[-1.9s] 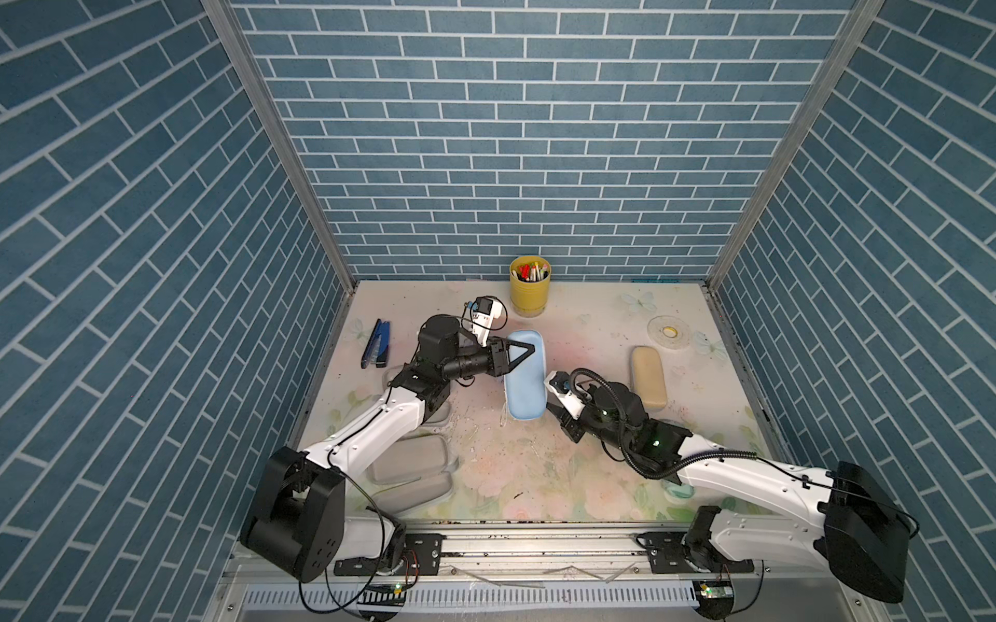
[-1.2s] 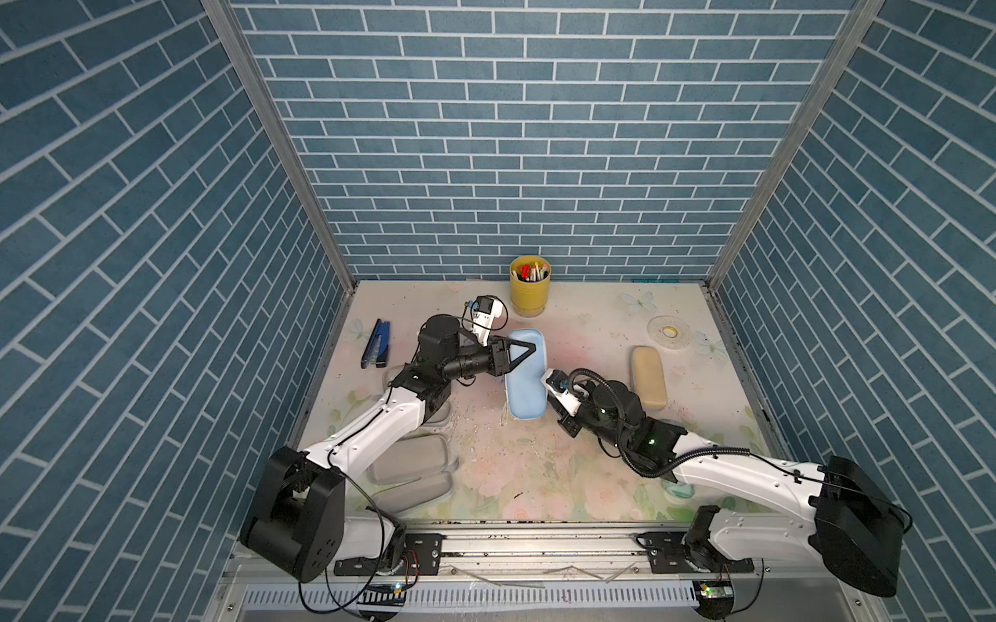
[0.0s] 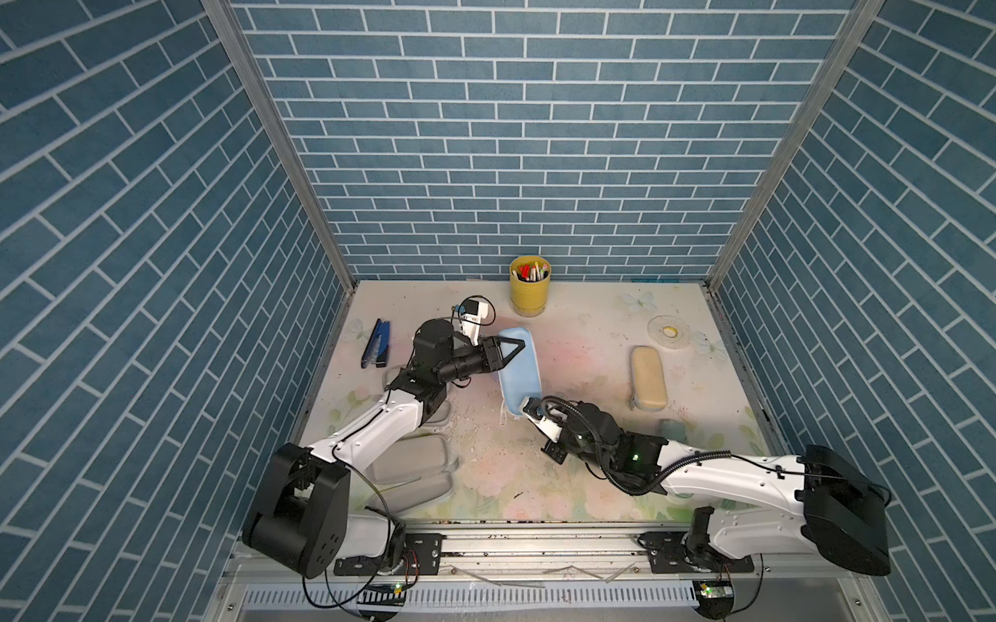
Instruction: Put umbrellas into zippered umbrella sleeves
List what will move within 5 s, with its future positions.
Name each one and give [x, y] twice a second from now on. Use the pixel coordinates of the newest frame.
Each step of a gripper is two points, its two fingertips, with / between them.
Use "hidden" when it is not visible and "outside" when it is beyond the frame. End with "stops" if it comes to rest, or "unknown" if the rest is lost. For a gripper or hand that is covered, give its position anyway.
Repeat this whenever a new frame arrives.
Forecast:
light blue zippered case: [520, 372] [509, 376] [504, 370] [509, 367] [583, 388] [601, 391] [602, 387] [605, 379] stops
robot's left gripper: [515, 343]/[522, 342] [496, 352]/[504, 347] [487, 348]/[495, 342] [495, 348]/[502, 342] [580, 361]/[588, 358] [579, 369]/[602, 363] [489, 347]/[523, 344] [410, 374]/[442, 361] [373, 384]/[408, 367] [363, 388]/[395, 369] [363, 382]/[393, 366]
robot's right gripper: [529, 420]/[529, 420] [519, 423]/[520, 422] [507, 413]/[507, 413] [498, 411]/[508, 403] [599, 356]/[603, 356] [610, 377]/[629, 380] [586, 405]/[618, 405] [593, 381]/[627, 380] [480, 420]/[502, 405] [435, 450]/[448, 437] [457, 448]/[457, 447]

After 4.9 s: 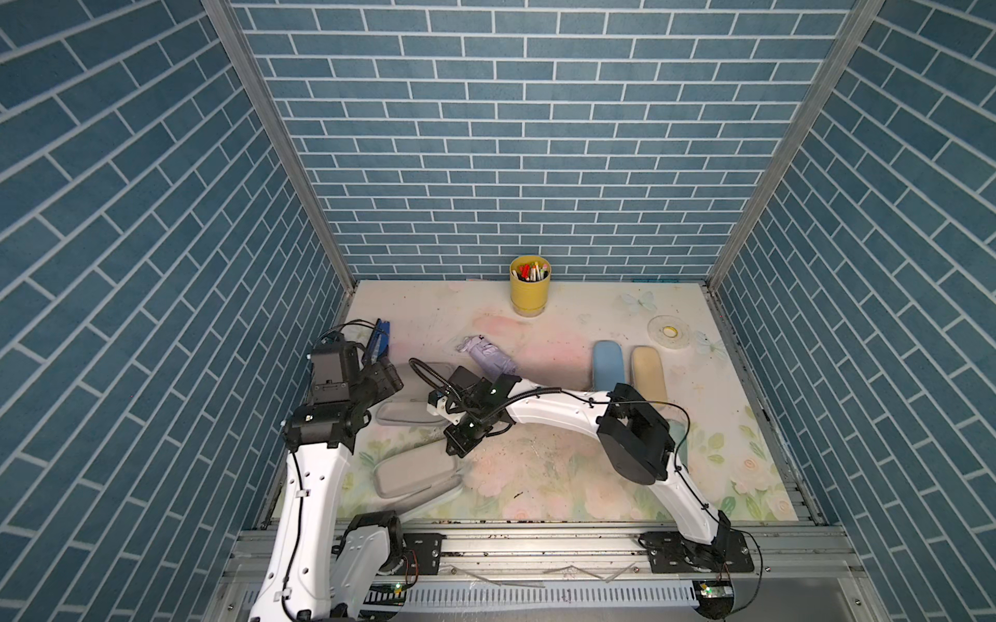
mint green zippered case with gray lining: [419, 476] [477, 448] [535, 421] [547, 415] [550, 416] [551, 417] [551, 417] [553, 419] [556, 426] stops
mint green folded umbrella: [675, 459] [675, 459] [675, 459] [675, 459] [675, 459] [675, 459] [665, 459] [619, 433] [564, 403] [555, 416] [553, 419]
robot's left gripper: [363, 385]/[394, 368] [389, 370]/[417, 356] [476, 402]/[504, 396] [498, 441]/[522, 434] [505, 430]/[518, 426] [505, 429]/[528, 423] [514, 430]/[532, 424] [522, 425]/[531, 422] [528, 427]/[532, 426] [530, 431]/[531, 430] [535, 431]/[536, 430]
robot's right gripper: [448, 452]/[449, 451] [532, 408]/[532, 408] [571, 424]/[586, 431] [563, 398]/[581, 394] [576, 403]/[596, 404] [656, 424]/[696, 441] [656, 437]/[673, 444] [618, 400]/[632, 403] [554, 362]/[568, 363] [550, 389]/[564, 391] [538, 361]/[551, 361]

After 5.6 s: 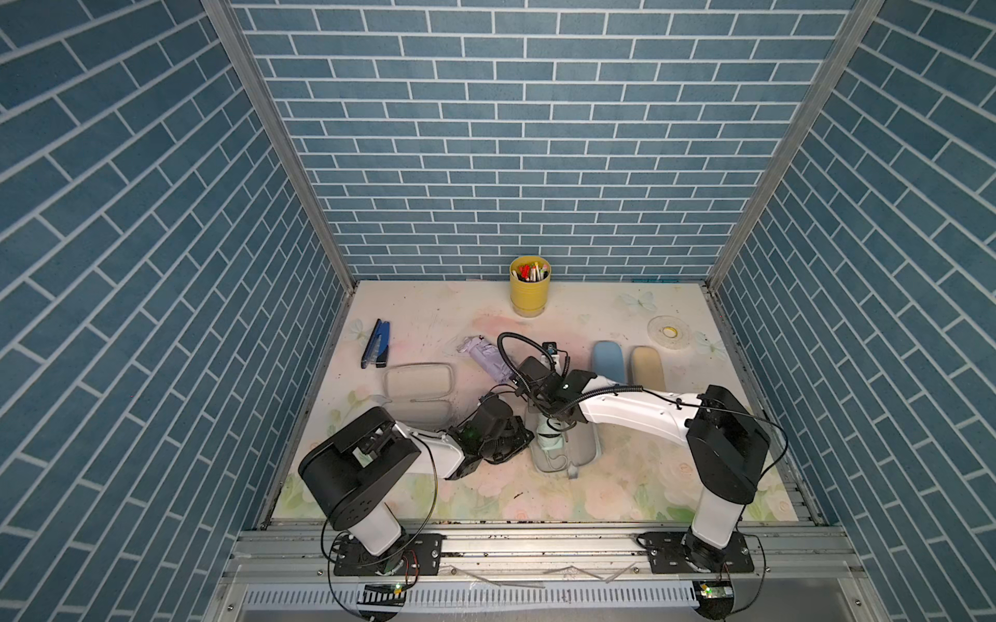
robot's left gripper: [532, 435]/[532, 435] [531, 429]/[531, 429] [529, 429]/[536, 424] [525, 434]/[532, 429] [513, 434]/[529, 425] [533, 440]/[544, 435] [527, 440]/[535, 434] [518, 444]/[527, 439] [525, 446]/[546, 442] stops
robot's right gripper: [540, 392]/[553, 392] [540, 405]/[554, 404] [535, 412]/[553, 411] [539, 409]/[547, 409] [555, 387]/[574, 388] [566, 422]/[585, 428] [539, 430]/[557, 431] [559, 420]/[578, 421] [562, 423]/[580, 427] [562, 423]/[582, 430] [552, 427]/[564, 433]

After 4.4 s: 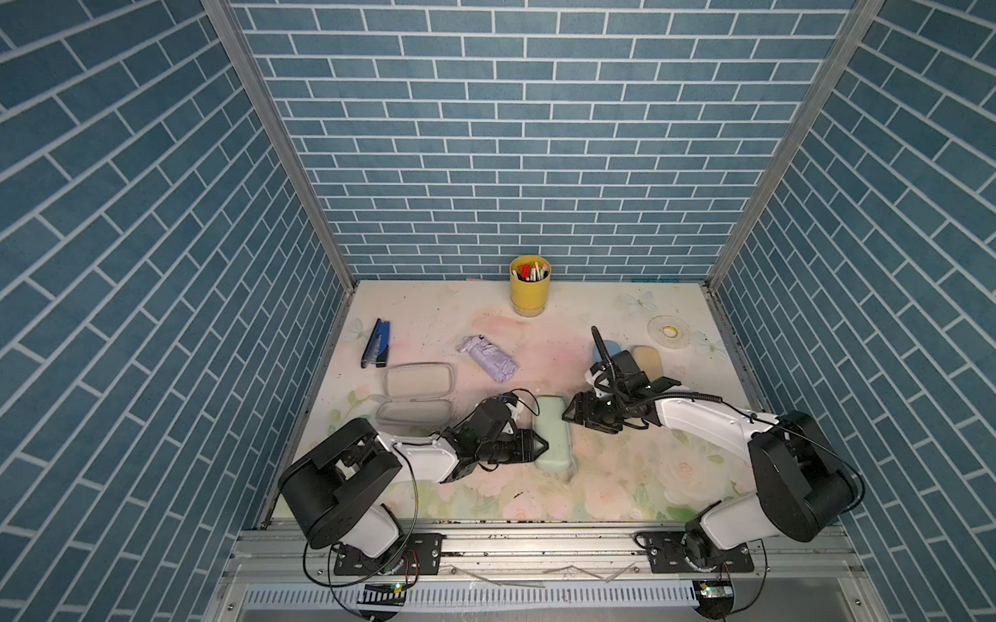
mint green zippered case with gray lining: [551, 434] [552, 432] [552, 426] [548, 421] [538, 400] [535, 390] [531, 386] [530, 387] [529, 388] [528, 389] [526, 397]
robot's left gripper: [531, 450]/[547, 448] [539, 447]/[546, 446] [543, 444]/[548, 443] [513, 441]/[529, 433] [526, 421]/[540, 412] [534, 409]/[539, 404] [528, 403]/[533, 399] [524, 402]/[530, 397] [523, 402]/[530, 397] [522, 407]/[529, 402] [523, 412]/[531, 409]
robot's right gripper: [563, 419]/[584, 425] [554, 428]/[568, 434] [552, 423]/[555, 425] [551, 418]/[553, 419] [542, 396]/[544, 398] [539, 387]/[542, 391] [574, 370]/[582, 372] [551, 415]/[561, 405] [544, 409]/[550, 402] [550, 396]/[550, 395] [556, 373]/[557, 372]

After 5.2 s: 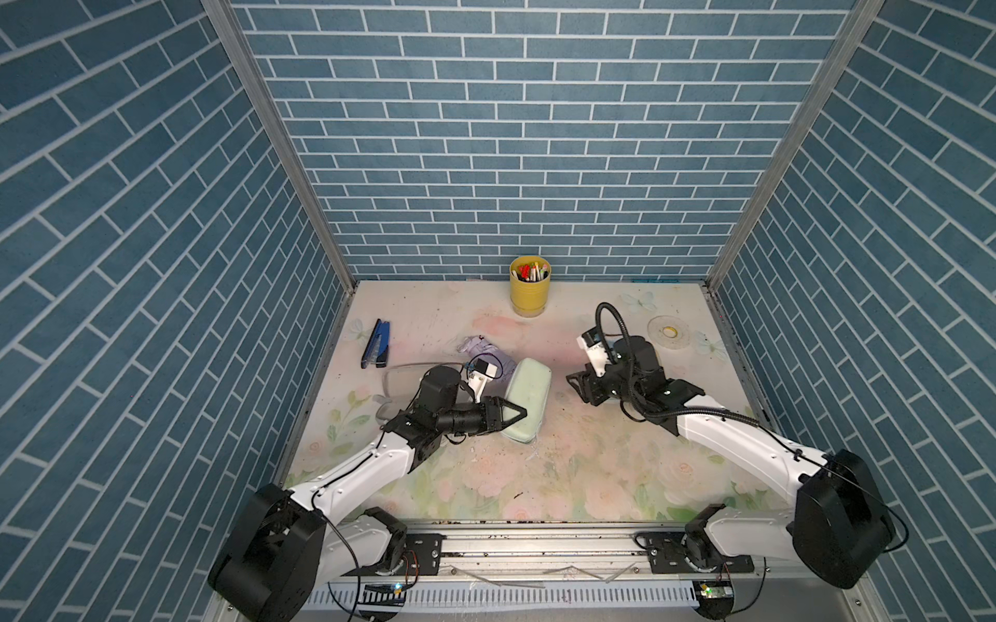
mint green zippered case with gray lining: [526, 400] [535, 404] [533, 396] [523, 377] [519, 372] [514, 377] [514, 379] [517, 380] [522, 381] [529, 386] [536, 392]
robot's left gripper: [518, 416]/[526, 413] [527, 419]/[534, 417] [520, 406]/[533, 403] [492, 399]/[509, 383] [505, 375]/[508, 367] [499, 380]/[502, 372] [500, 385]/[504, 376] [499, 383]/[503, 374] [507, 382]/[513, 375] [516, 385]/[522, 379] [527, 394]/[532, 388]
robot's right gripper: [568, 378]/[585, 368] [542, 379]/[553, 380] [536, 371]/[538, 373] [540, 348]/[544, 354] [530, 349]/[535, 360] [562, 371]/[577, 369] [544, 392]/[554, 387] [550, 387]/[551, 387] [556, 379]/[556, 379] [573, 370]/[586, 369] [549, 391]/[555, 394]

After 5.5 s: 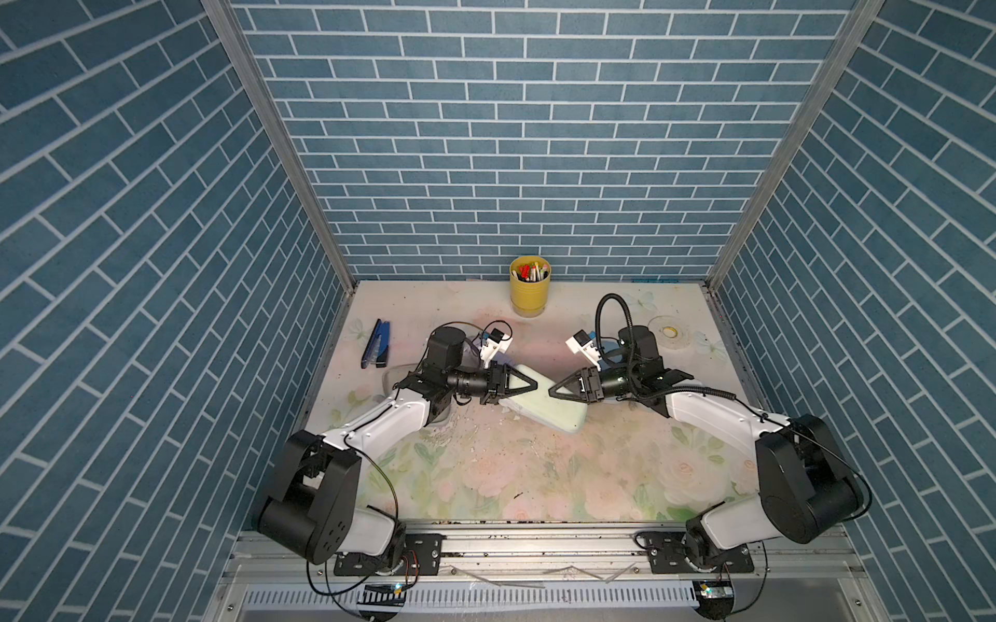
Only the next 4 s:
mint green zippered case with gray lining: [543, 398] [533, 377] [539, 355] [541, 339] [532, 341] [509, 341] [509, 344] stops
robot's left gripper: [532, 390]/[537, 385] [520, 368]/[526, 365] [527, 350]/[530, 345] [479, 362]/[490, 343] [511, 361]/[520, 343] [504, 339]/[506, 332] [507, 339]/[509, 334] [508, 345]/[511, 340] [510, 353]/[513, 348]
robot's right gripper: [549, 394]/[551, 396] [561, 387]/[565, 392] [556, 366]/[556, 371] [559, 345]/[560, 351] [535, 356]/[539, 362] [536, 356]/[543, 367] [544, 381]/[557, 372] [532, 388]/[542, 379] [537, 390]/[537, 390]

